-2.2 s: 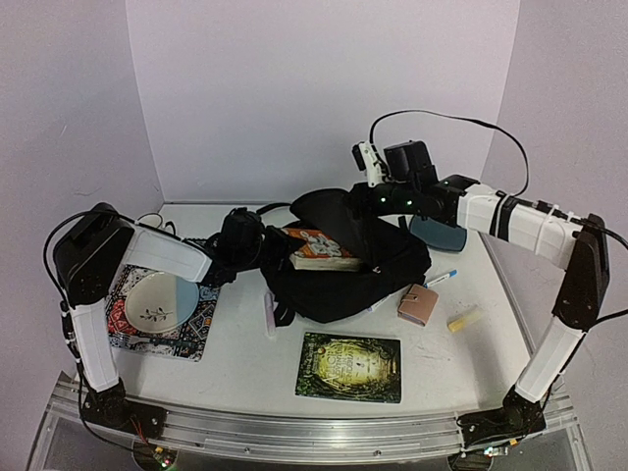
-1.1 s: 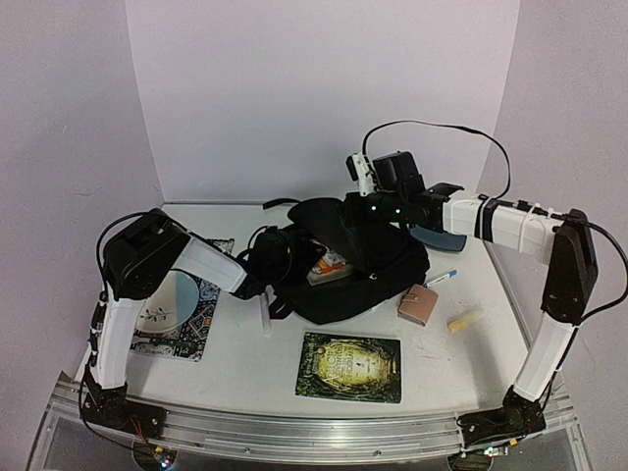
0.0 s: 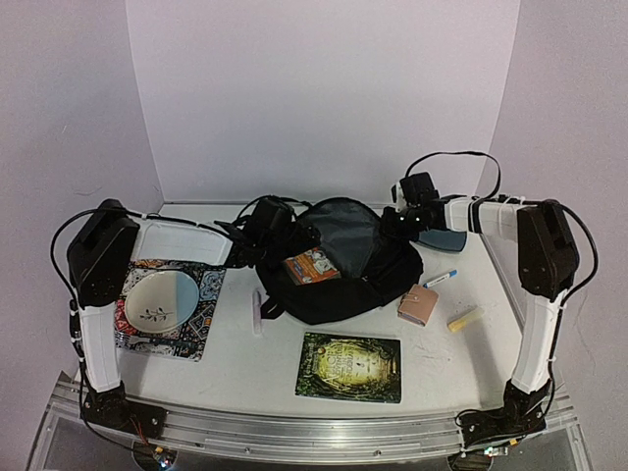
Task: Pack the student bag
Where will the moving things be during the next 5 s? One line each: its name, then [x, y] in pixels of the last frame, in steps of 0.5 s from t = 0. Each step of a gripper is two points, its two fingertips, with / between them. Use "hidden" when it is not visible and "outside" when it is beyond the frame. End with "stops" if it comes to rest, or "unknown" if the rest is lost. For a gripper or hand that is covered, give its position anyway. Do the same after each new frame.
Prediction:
green hardcover book: [349, 367] [349, 367] [349, 367] [349, 367] [347, 368] [346, 369] [321, 354] [303, 342] [300, 341] [300, 341] [296, 345]
pale pink highlighter: [257, 313] [257, 313] [257, 313] [257, 313] [257, 313] [257, 313] [256, 312] hidden [245, 305] stops
left gripper: [320, 234]/[314, 247] [309, 219]/[308, 236] [296, 270]/[293, 289] [296, 315]/[290, 335] [309, 350]/[295, 373] [320, 381]/[300, 406] [289, 355]/[274, 377] [274, 330]/[266, 352] [261, 318]/[259, 340] [274, 329]/[258, 340] [272, 318]/[257, 335]
right gripper: [381, 225]/[384, 234] [381, 233]/[386, 243] [395, 234]/[399, 257] [396, 257]/[398, 285] [383, 301]/[385, 325] [372, 339]/[373, 360] [352, 343]/[354, 366] [332, 336]/[341, 357] [327, 318]/[340, 333] [319, 333]/[333, 335] [315, 346]/[329, 347]

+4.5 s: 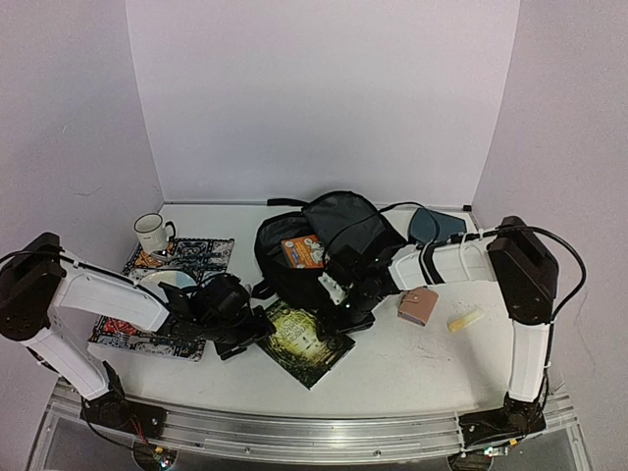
green hardcover book: [300, 341] [296, 345] [288, 347] [283, 347] [282, 347] [280, 346] [279, 344] [282, 344] [284, 341] [293, 318] [293, 292]
left gripper: [274, 329]/[258, 340] [272, 318]/[257, 335] [276, 314]/[259, 334] [274, 318]/[257, 335] [266, 324]/[252, 336] [273, 335]/[254, 342] [272, 334]/[253, 342] [272, 330]/[254, 342] [267, 315]/[249, 335] [257, 292]/[236, 319] [272, 275]/[252, 305]
right gripper: [319, 333]/[333, 335] [315, 346]/[329, 347] [306, 350]/[321, 352] [303, 343]/[317, 351] [308, 335]/[317, 349] [297, 346]/[314, 349] [298, 342]/[312, 345] [292, 342]/[308, 345] [289, 339]/[305, 343] [300, 313]/[313, 319] [303, 291]/[315, 297]

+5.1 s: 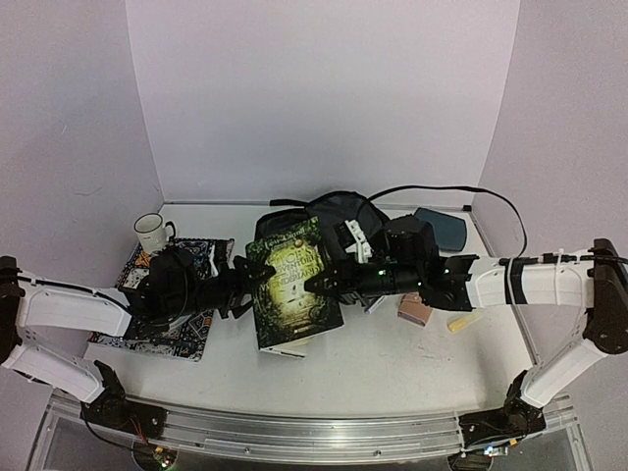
green hardcover book: [293, 286] [290, 281] [277, 284] [287, 274] [297, 265] [304, 251] [308, 233] [299, 228] [289, 217] [263, 224] [272, 242]
left gripper: [276, 271]/[256, 301] [267, 265]/[255, 281] [258, 270]/[250, 279] [271, 257]/[265, 264] [283, 244]/[278, 251] [277, 233]/[272, 249] [257, 222]/[251, 256] [261, 224]/[254, 256] [259, 224]/[250, 241] [238, 228]/[232, 240] [247, 239]/[241, 249]
right gripper: [304, 285]/[315, 291] [304, 278]/[314, 286] [328, 262]/[334, 270] [327, 251]/[333, 258] [324, 239]/[329, 245] [326, 228]/[332, 235] [331, 216]/[339, 226] [322, 215]/[331, 225] [321, 212]/[333, 228] [327, 226]/[347, 260] [351, 215]/[353, 232]

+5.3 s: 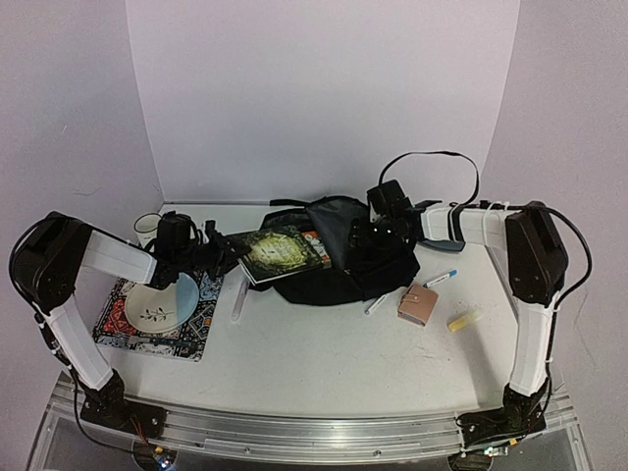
orange book: [310, 250] [317, 258] [325, 259] [325, 261] [323, 264] [322, 263] [321, 262] hidden hidden hidden hidden
green hardcover book: [276, 254] [290, 274] [291, 271] [309, 258] [321, 248] [321, 252] [320, 255] hidden hidden hidden hidden
left gripper: [251, 249]/[244, 257] [267, 269]/[259, 277] [268, 263]/[261, 272] [287, 251]/[280, 261] [301, 239]/[295, 251] [315, 232]/[300, 251] [318, 233]/[305, 253] [313, 232]/[305, 251] [308, 232]/[305, 250] [340, 244]/[330, 272] [339, 279]/[325, 305]
right gripper: [351, 229]/[353, 246] [368, 227]/[373, 239] [377, 235]/[380, 245] [377, 235]/[380, 245] [357, 244]/[362, 254] [355, 240]/[360, 250] [356, 240]/[361, 250] [366, 237]/[370, 252] [375, 234]/[380, 255] [390, 251]/[395, 269] [380, 260]/[386, 274]

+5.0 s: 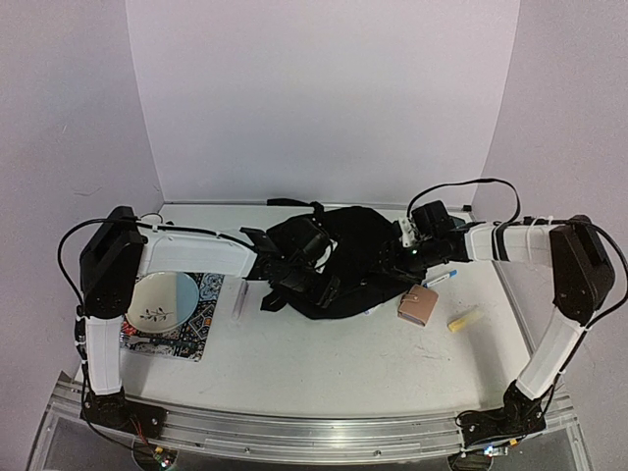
pink leather wallet: [418, 305] [418, 305] [418, 305] [418, 305] [418, 305] [418, 305] [418, 305] [420, 311] [422, 317] stops
left gripper: [339, 282]/[325, 307] [336, 285]/[322, 312] [337, 284]/[323, 310] [340, 280]/[325, 305] [350, 292]/[333, 308] [348, 304]/[330, 317] [347, 313]/[329, 326] [332, 300]/[319, 315] [315, 283]/[308, 301] [311, 281]/[303, 298] [322, 281]/[316, 299]
right gripper: [379, 260]/[386, 274] [371, 270]/[377, 285] [367, 276]/[374, 286] [357, 275]/[362, 282] [368, 263]/[374, 275] [361, 277]/[367, 289] [354, 289]/[360, 298] [344, 292]/[351, 303] [334, 295]/[341, 308] [334, 292]/[341, 308] [364, 276]/[369, 297]

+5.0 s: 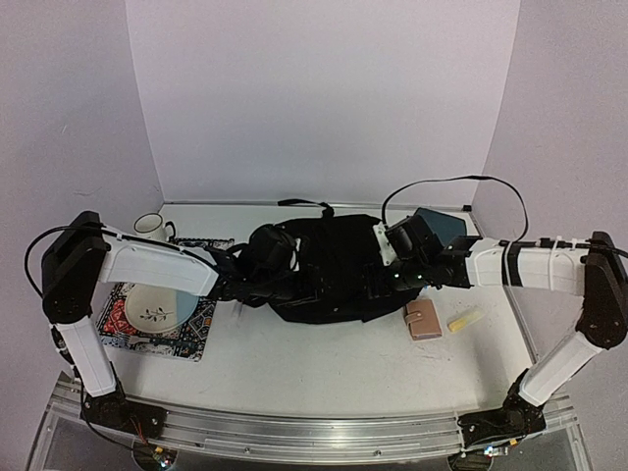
left gripper: [321, 280]/[316, 298] [332, 301]/[322, 312] [333, 299]/[324, 306] [333, 297]/[325, 301] [333, 290]/[324, 296] [318, 282]/[310, 288] [320, 275]/[309, 282] [320, 275]/[309, 281] [314, 273]/[304, 280] [308, 272]/[299, 278] [302, 270]/[294, 276]
right gripper: [364, 276]/[369, 297] [369, 279]/[372, 297] [360, 287]/[365, 300] [354, 291]/[360, 301] [354, 291]/[360, 300] [379, 286]/[384, 296] [349, 286]/[359, 298] [326, 282]/[333, 291] [326, 284]/[333, 294] [325, 287]/[333, 298] [325, 290]/[334, 301]

